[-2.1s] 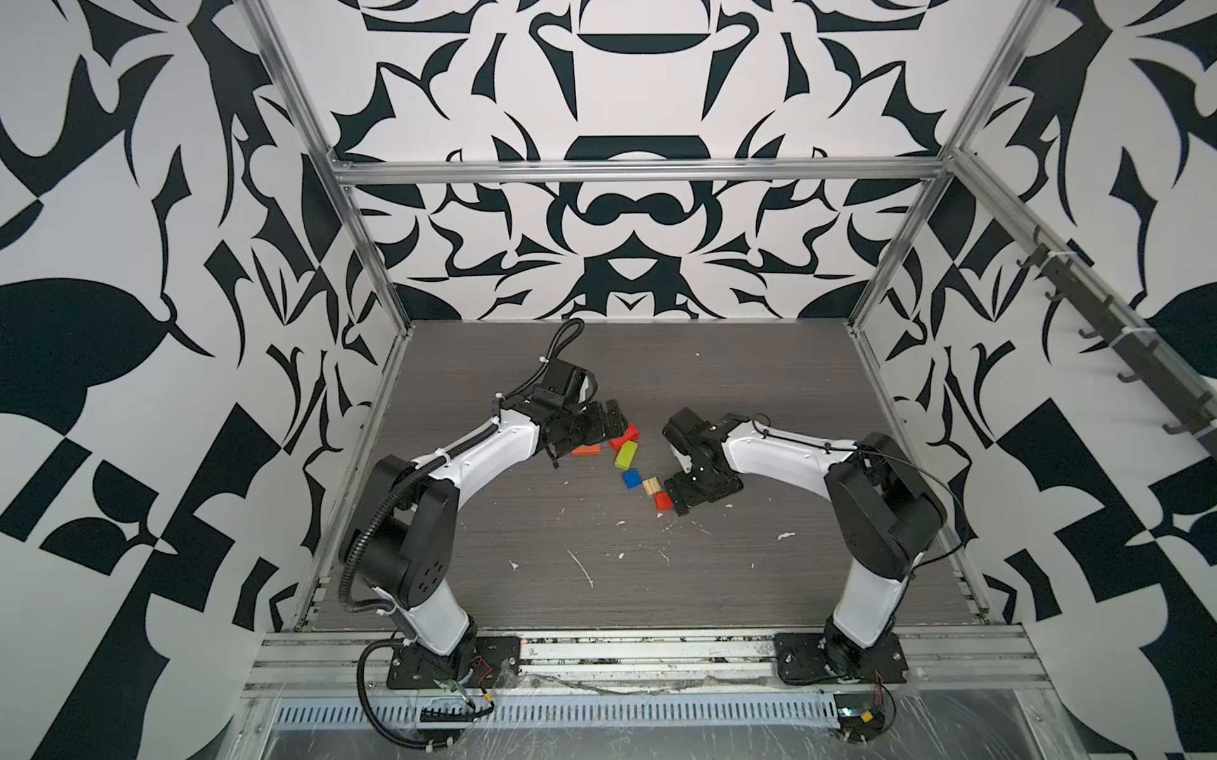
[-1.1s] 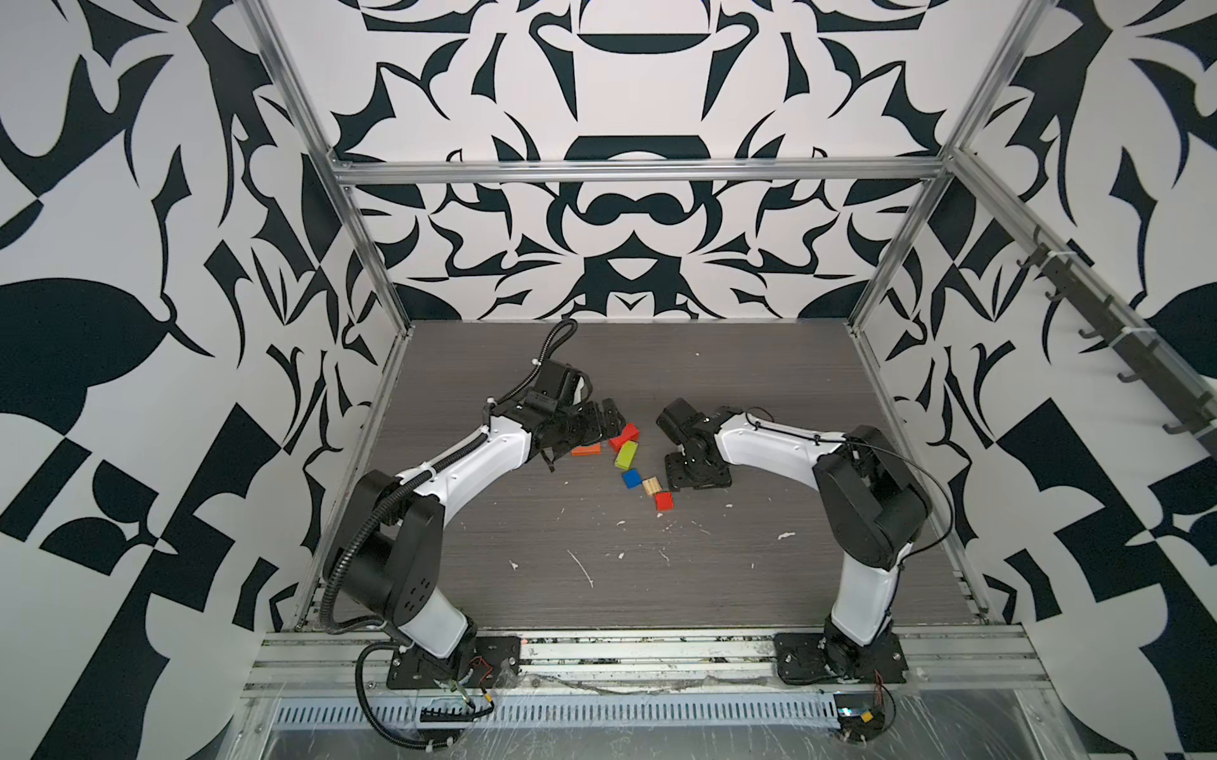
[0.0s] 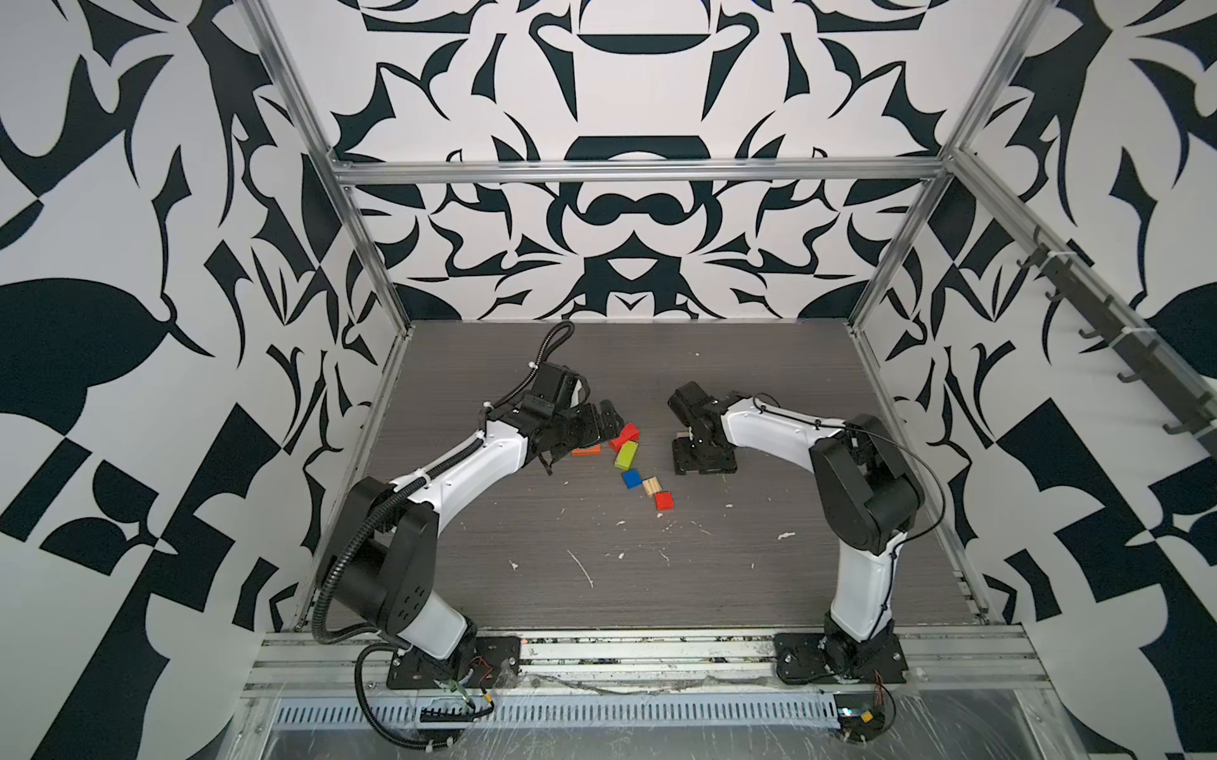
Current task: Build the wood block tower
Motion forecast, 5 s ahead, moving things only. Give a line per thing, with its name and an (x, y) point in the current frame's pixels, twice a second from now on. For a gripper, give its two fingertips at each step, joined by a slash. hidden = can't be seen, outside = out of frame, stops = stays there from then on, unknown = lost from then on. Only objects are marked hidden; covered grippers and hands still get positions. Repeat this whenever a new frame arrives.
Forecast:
robot's left gripper: (581, 439)/(622, 424) (581, 439)/(622, 424) (581, 440)/(622, 424) (579, 439)/(621, 423) (569, 442)/(611, 428) (569, 439)/(611, 427) (604, 445)/(643, 442) (612, 455)/(646, 454) (617, 447)/(643, 447) (619, 453)/(642, 455) (623, 455)/(640, 457)

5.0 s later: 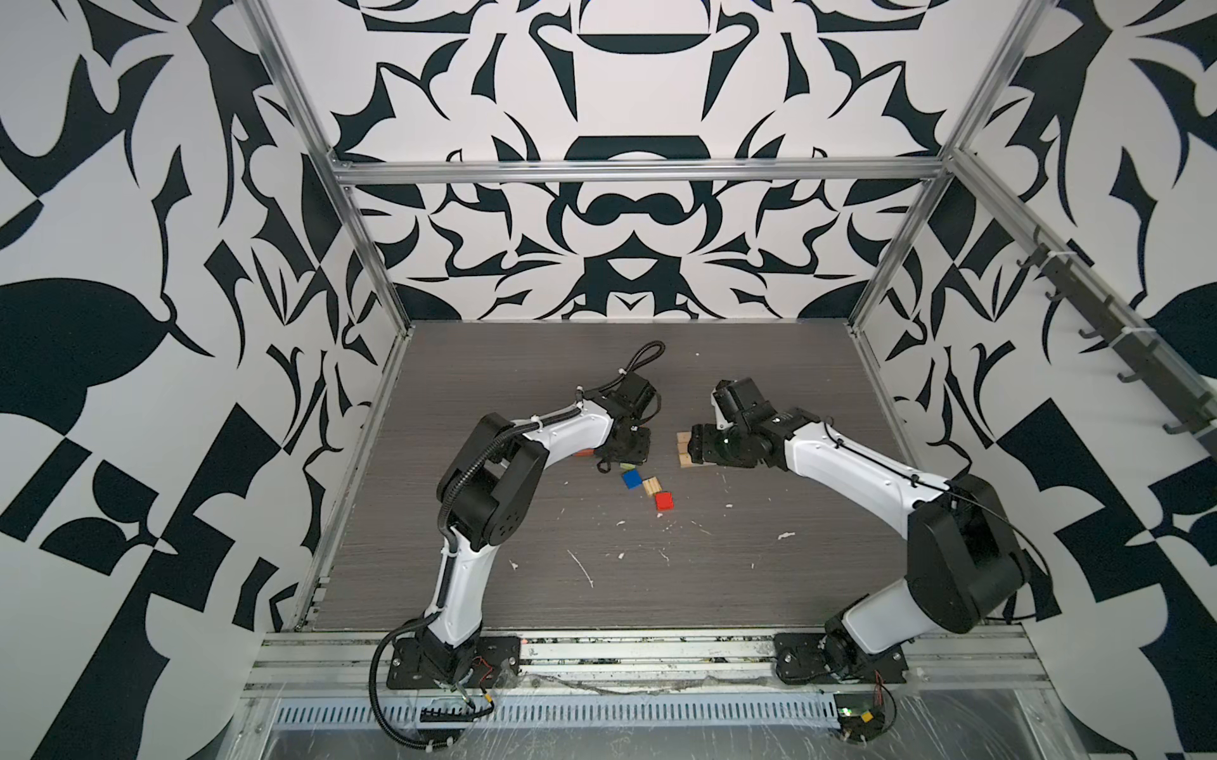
green rectangular block: (629, 456) (631, 456) (647, 453) (669, 442) (684, 444) stops
robot's left gripper: (623, 455)/(640, 457) (625, 456)/(640, 458) (643, 454)/(657, 453) (667, 439)/(680, 435) (687, 442)/(700, 438) stops
robot's right gripper: (689, 449)/(721, 453) (693, 449)/(726, 453) (708, 448)/(741, 455) (715, 449)/(748, 457) (721, 455)/(754, 462) stops

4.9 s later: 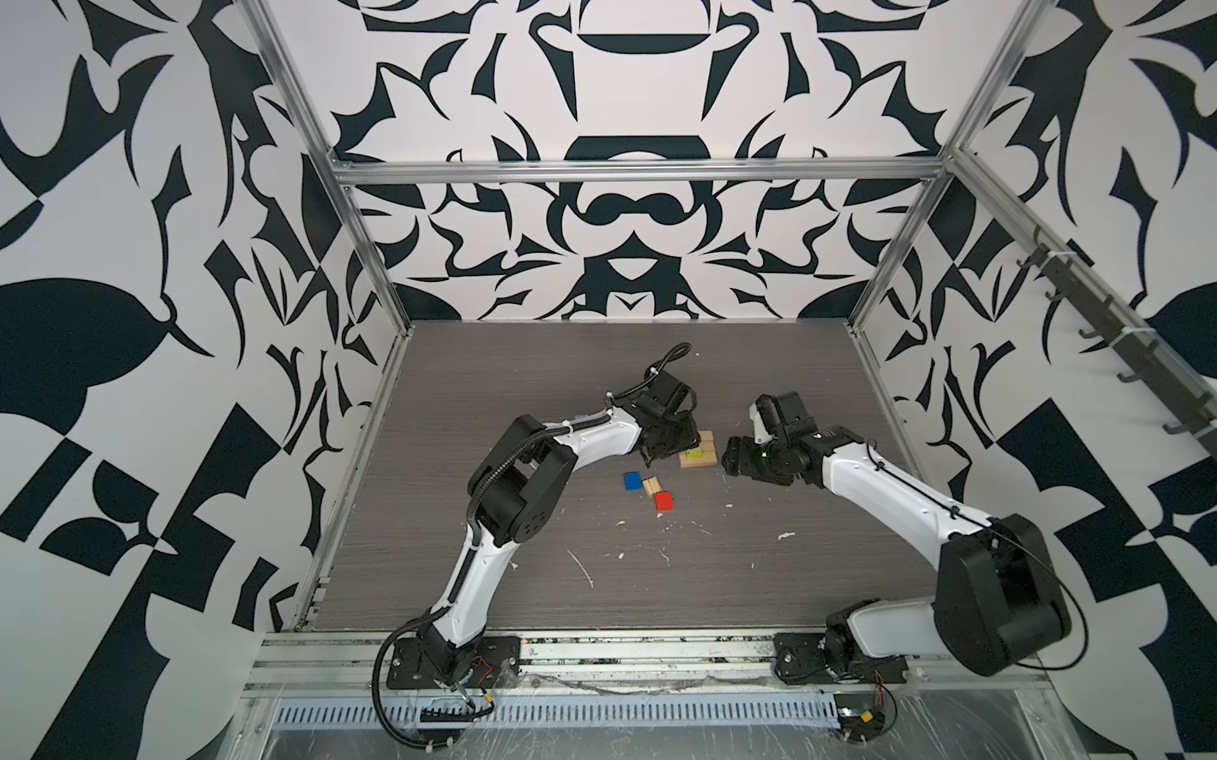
orange rectangular block: hidden hidden (586, 448) (586, 448) (586, 448) (586, 448) (586, 448) (586, 448) (582, 448) (583, 439) (588, 424)
robot's left gripper: (683, 445)/(701, 439) (683, 445)/(701, 438) (676, 422)/(699, 416) (612, 434)/(644, 425) (552, 440)/(594, 421) (513, 458)/(551, 430) (512, 462)/(546, 432) (514, 462)/(547, 431) (514, 465)/(547, 433) (516, 466)/(549, 434) (542, 469)/(577, 442)
robot's right gripper: (723, 461)/(756, 469) (723, 462)/(756, 469) (718, 455)/(750, 461) (686, 446)/(722, 448) (619, 445)/(649, 429) (588, 457)/(609, 432) (579, 463)/(596, 438) (580, 464)/(595, 439) (580, 465)/(590, 448) (582, 461)/(589, 451) (589, 436)/(598, 427)

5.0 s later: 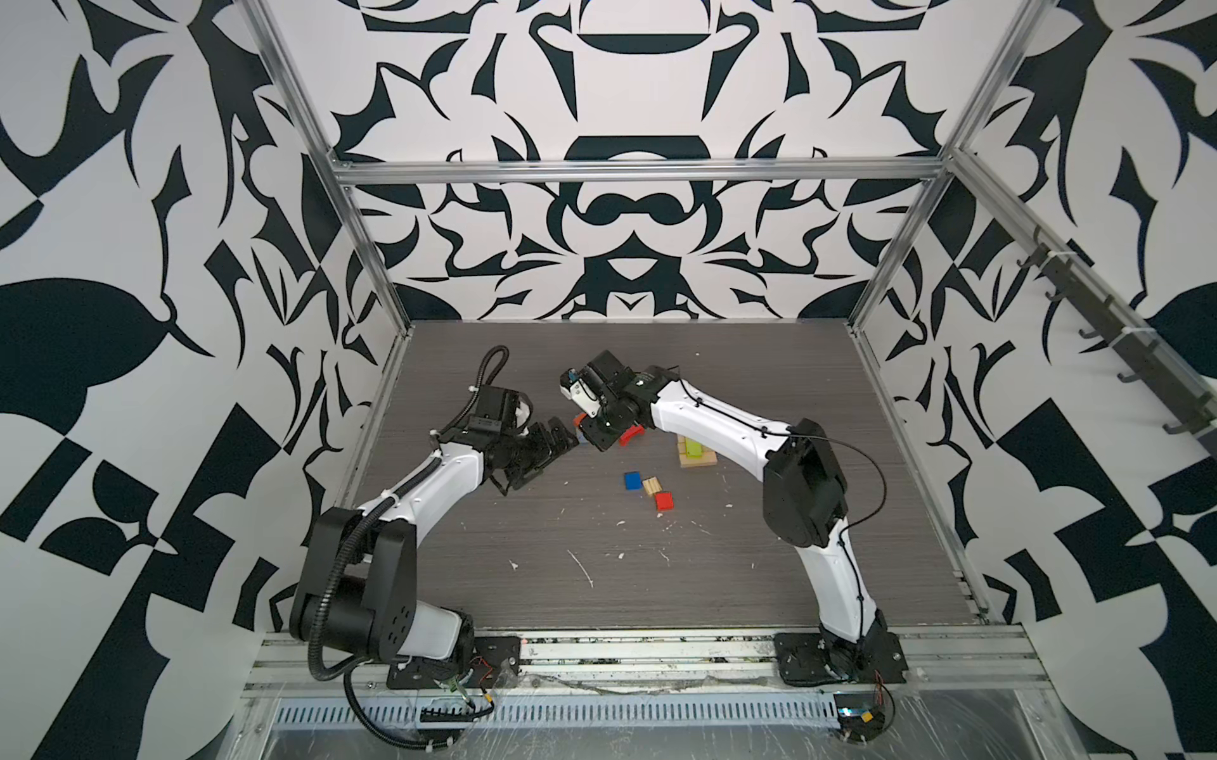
orange rectangular block: (588, 424) hidden hidden hidden hidden hidden hidden hidden (709, 448) stops
robot's left gripper: (542, 469)/(577, 442) (579, 452)/(616, 431) (614, 443)/(652, 426) (626, 442)/(664, 427) (626, 444)/(664, 428) (627, 443)/(665, 427) (628, 442)/(666, 426) (629, 443)/(666, 427) (643, 442)/(681, 427) (656, 441)/(693, 426) (663, 441)/(699, 424)
robot's right gripper: (589, 436)/(598, 427) (654, 437)/(666, 431) (706, 444)/(719, 442) (711, 448)/(724, 448) (707, 449)/(720, 449) (706, 453)/(718, 453) (704, 453)/(720, 453) (703, 453)/(721, 454) (704, 439)/(731, 439) (721, 438)/(762, 441) (729, 448)/(769, 453)

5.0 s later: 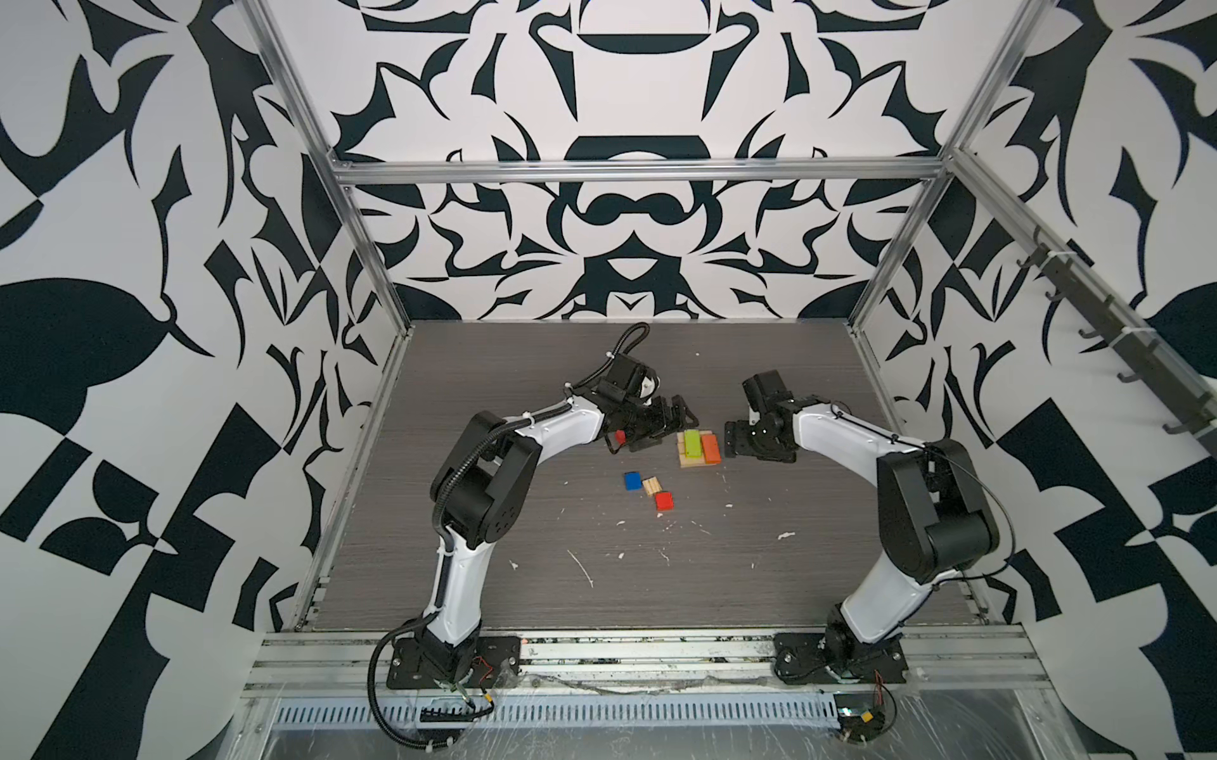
robot's right gripper: (729, 448)/(769, 453) (723, 450)/(763, 455) (719, 449)/(757, 455) (718, 451)/(755, 456) (719, 450)/(757, 455) (716, 446)/(753, 452) (714, 444)/(751, 450) (718, 441)/(755, 447) (718, 466)/(757, 471) stops

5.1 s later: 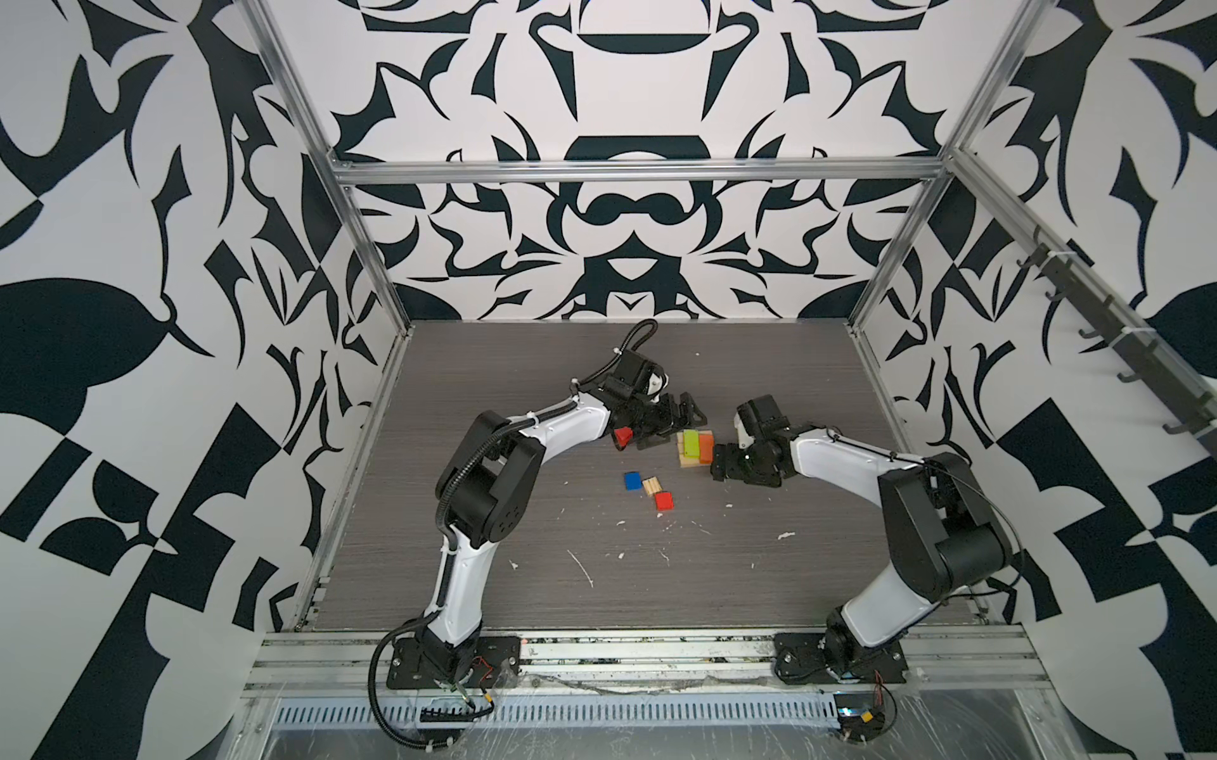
robot's left gripper: (671, 439)/(707, 422) (671, 439)/(707, 422) (671, 439)/(707, 422) (671, 439)/(707, 422) (675, 416)/(711, 401) (683, 411)/(718, 397) (689, 418)/(721, 400) stops
robot's right gripper: (712, 471)/(750, 476) (713, 470)/(751, 475) (711, 467)/(749, 472) (710, 464)/(747, 469) (716, 460)/(753, 465) (728, 449)/(767, 456) (727, 445)/(764, 454) (723, 440)/(758, 450) (718, 435)/(753, 445) stops

